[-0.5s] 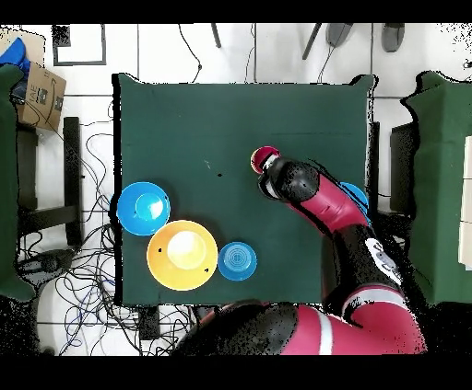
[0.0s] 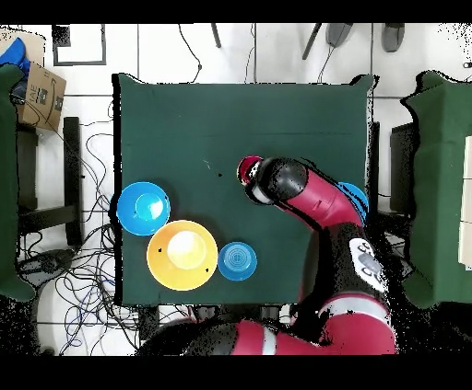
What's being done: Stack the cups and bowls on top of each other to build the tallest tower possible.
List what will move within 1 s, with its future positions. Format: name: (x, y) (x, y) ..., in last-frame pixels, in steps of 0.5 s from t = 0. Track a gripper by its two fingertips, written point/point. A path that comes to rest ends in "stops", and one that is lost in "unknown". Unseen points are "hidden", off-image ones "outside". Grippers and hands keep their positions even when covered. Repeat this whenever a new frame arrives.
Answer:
pink cup with yellow rim: (251, 171) (240, 165) (249, 166)
gripper: (264, 177)/(264, 177) (252, 173)/(253, 173) (259, 173)/(260, 174)

